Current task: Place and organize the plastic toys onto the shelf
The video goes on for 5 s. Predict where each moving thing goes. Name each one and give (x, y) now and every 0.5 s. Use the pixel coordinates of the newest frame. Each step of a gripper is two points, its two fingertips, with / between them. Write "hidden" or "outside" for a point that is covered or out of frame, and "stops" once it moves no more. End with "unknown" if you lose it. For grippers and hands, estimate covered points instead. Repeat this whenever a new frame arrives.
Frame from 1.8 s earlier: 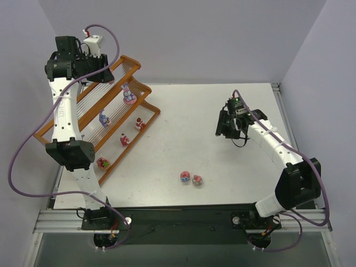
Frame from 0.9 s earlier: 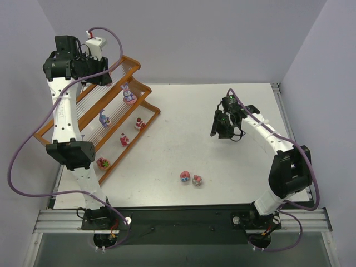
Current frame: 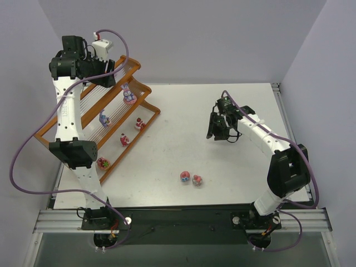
pink and blue figurine: (185, 176) (185, 176) (185, 176) (185, 176) (185, 176) (185, 176) (185, 176) (186, 176) (175, 161) (140, 122) (104, 98)
robot's left gripper: (103, 78)/(116, 83) (101, 78)/(116, 83) (98, 76)/(119, 84) (154, 129)/(168, 140) (183, 164)/(189, 171) (183, 168)/(188, 173) (182, 170)/(186, 175) (183, 172)/(185, 174) (178, 165)/(178, 166) (134, 122)/(135, 122) (98, 90)/(99, 90)
robot's right gripper: (207, 138)/(213, 139) (207, 138)/(212, 139) (207, 140)/(212, 141) (210, 143)/(215, 144) (214, 150)/(219, 151) (215, 150)/(221, 151) (216, 151)/(221, 153) (216, 152)/(222, 153) (217, 152)/(222, 154) (217, 151)/(222, 153) (215, 149)/(220, 150)

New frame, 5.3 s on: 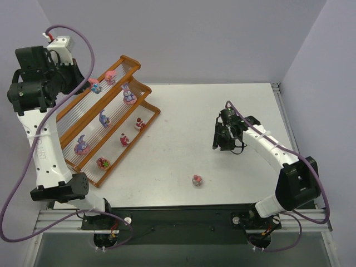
pink and blue figurine: (95, 86) (92, 92) (87, 98) (85, 99) (87, 97) stops
robot's left gripper: (88, 84)/(89, 84) (85, 89)/(86, 89) (81, 96)/(82, 97) (78, 96)/(79, 96) (82, 93)/(83, 93) (79, 91)/(86, 92) (75, 90)/(90, 92) (90, 83)/(111, 88) (184, 148)/(193, 157) (195, 165)/(200, 175) (197, 172)/(199, 179)
robot's right gripper: (214, 148)/(219, 149) (212, 147)/(218, 148) (212, 149)/(217, 150) (212, 150)/(217, 151) (212, 150)/(217, 151) (212, 150)/(217, 151) (212, 150)/(217, 151) (212, 151)/(217, 152) (216, 156)/(221, 157) (219, 161)/(224, 163) (219, 160)/(224, 162)

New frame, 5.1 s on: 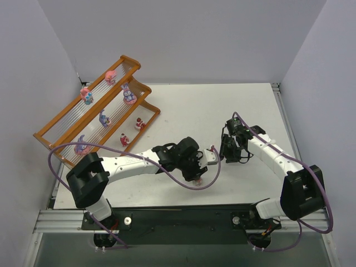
pink and grey-green figurine: (197, 180) (197, 181) (193, 174) (169, 144) (122, 122) (99, 108) (88, 111) (82, 109) (74, 106) (70, 110) (68, 113)
robot's left gripper: (197, 173)/(199, 180) (195, 175)/(196, 180) (192, 172)/(193, 175) (167, 141)/(170, 143) (114, 110)/(119, 110) (90, 107)/(95, 107) (79, 111)/(84, 111) (68, 110)/(73, 109) (66, 102)/(71, 102) (63, 109)/(68, 109) (60, 114)/(65, 114)
robot's right gripper: (220, 160)/(224, 161) (220, 160)/(225, 161) (220, 160)/(225, 161) (220, 158)/(224, 159) (219, 159)/(224, 160) (218, 157)/(222, 159) (224, 153)/(228, 155) (231, 138)/(236, 140) (231, 140)/(235, 142) (231, 141)/(234, 143) (230, 143)/(234, 145)

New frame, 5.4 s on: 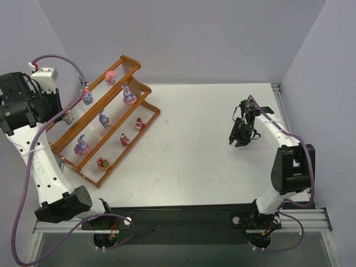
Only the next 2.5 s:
robot's left gripper: (59, 114)/(64, 114) (55, 115)/(68, 115) (46, 111)/(71, 111) (53, 95)/(82, 100) (101, 107)/(117, 110) (92, 119)/(113, 124)
robot's right gripper: (230, 144)/(234, 145) (230, 144)/(234, 146) (229, 144)/(234, 146) (224, 142)/(234, 145) (213, 119)/(224, 122) (199, 122)/(209, 123)

